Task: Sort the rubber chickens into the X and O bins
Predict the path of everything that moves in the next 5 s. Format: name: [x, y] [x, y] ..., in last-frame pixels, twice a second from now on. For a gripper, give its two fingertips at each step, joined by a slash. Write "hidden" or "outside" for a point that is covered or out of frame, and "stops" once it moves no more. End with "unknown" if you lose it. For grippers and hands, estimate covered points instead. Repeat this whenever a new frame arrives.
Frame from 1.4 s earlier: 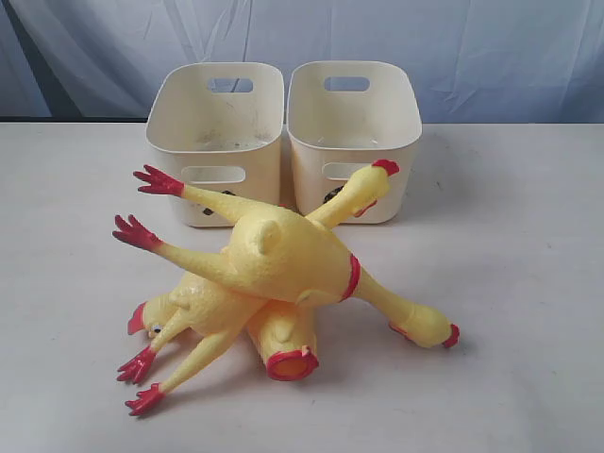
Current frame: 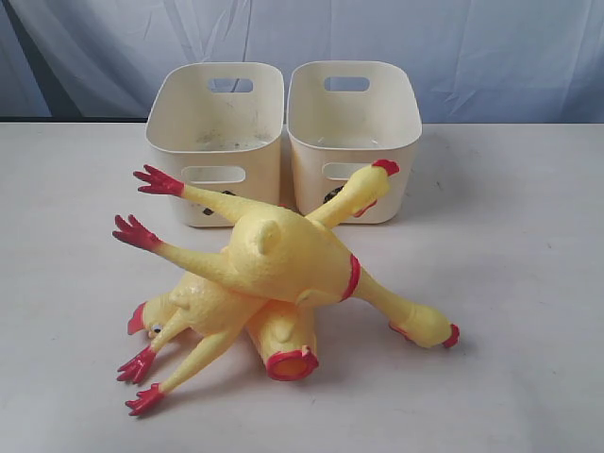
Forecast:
robot's right gripper: outside outside outside outside outside outside outside outside [582, 256]/[583, 256] [505, 307]/[505, 307] [458, 320]/[481, 294]

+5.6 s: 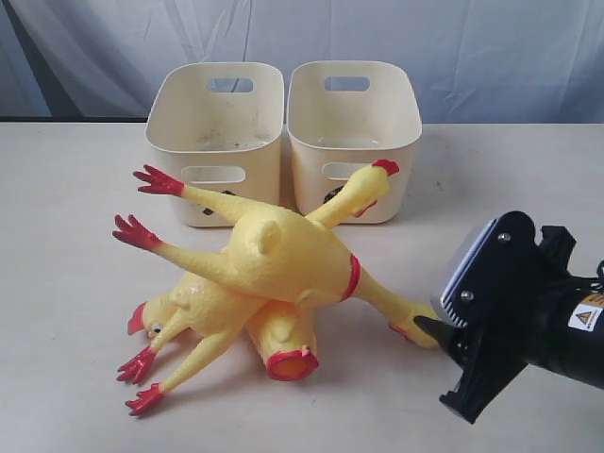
yellow rubber chicken: [287, 259] [287, 259] [287, 259] [287, 259] [287, 259] [287, 259] [287, 259] [295, 199] [302, 138] [428, 71] [495, 24]
robot's right gripper: [420, 325]/[450, 274] [404, 326]/[430, 273] [400, 323]/[426, 273] [381, 317]/[408, 268] [378, 327]/[403, 280] [383, 316]/[395, 293] [384, 315]/[394, 294] [384, 295]/[395, 276] [403, 254]/[417, 235] [465, 205]/[486, 193] [517, 140]/[542, 130]

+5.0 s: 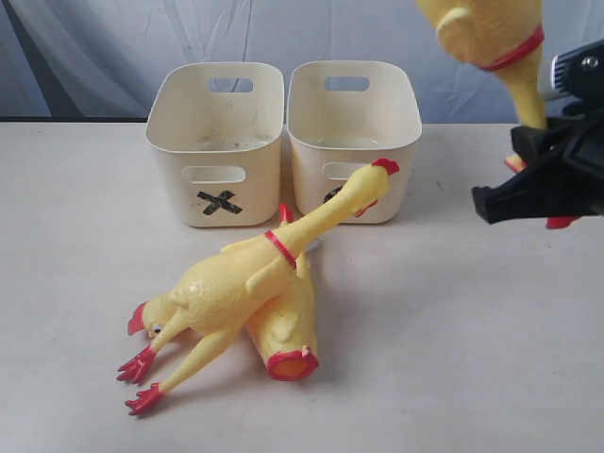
yellow rubber chicken: [495, 24] [536, 14] [513, 10] [502, 8] [495, 15] [467, 26] [420, 43] [416, 67] [447, 80] [450, 63] [440, 51]
robot's right gripper: [517, 140]/[542, 130] [531, 71]/[558, 59] [500, 66]/[525, 54] [483, 66]/[508, 57] [500, 65]/[525, 56] [446, 102]/[468, 99] [385, 142]/[405, 138] [420, 209]/[437, 203] [480, 187]/[499, 181] [502, 130]/[522, 123] [480, 115]/[499, 110]

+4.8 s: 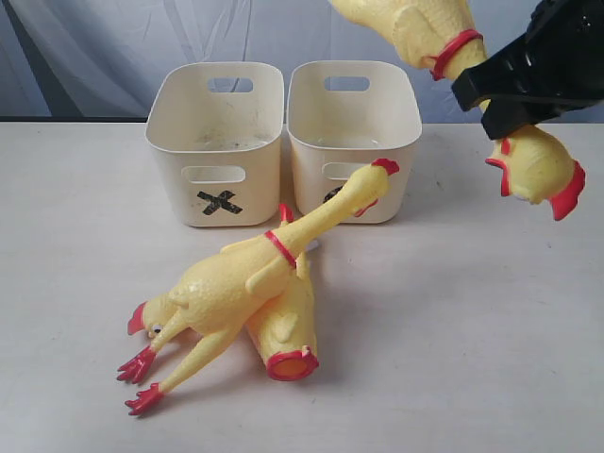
yellow rubber chicken: [451, 52] [423, 50] [399, 54] [388, 77] [385, 87] [382, 89] [379, 90] [377, 117] [377, 137] [373, 142] [370, 145]
robot's right gripper: [485, 127]/[504, 122] [463, 91]/[482, 87] [429, 114]/[445, 111] [423, 134]/[439, 131] [419, 144]/[435, 141] [414, 147]/[429, 144] [410, 147]/[425, 145] [400, 146]/[428, 142] [396, 140]/[425, 137] [375, 104]/[431, 102] [364, 50]/[424, 55]

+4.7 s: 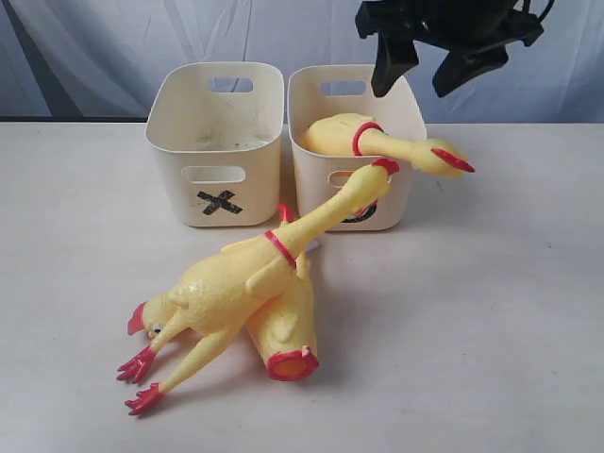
yellow rubber chicken: [248, 277] [248, 277] [248, 277] [248, 277] [248, 277] [248, 277] [248, 277] [248, 277] [250, 275] [253, 269] [251, 257]
robot's right gripper: [374, 89]/[432, 89] [354, 35]/[415, 44] [300, 98]/[354, 85] [333, 172]/[368, 128] [349, 190]/[353, 128] [356, 192]/[350, 135] [360, 209]/[349, 158] [360, 216]/[347, 167] [369, 213]/[362, 187] [383, 220]/[375, 196] [385, 202]/[380, 187]

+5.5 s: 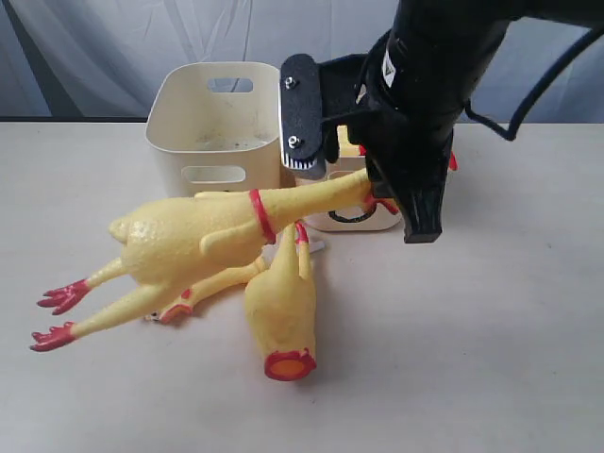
yellow rubber chicken: [221, 234] [265, 127] [323, 34] [414, 7] [420, 26] [402, 44] [423, 37] [416, 57] [410, 70] [404, 73] [400, 75]
robot's right gripper: [380, 190]/[377, 174] [398, 136]/[403, 120] [474, 67]/[486, 53] [574, 37]/[588, 26] outside outside outside outside outside outside outside

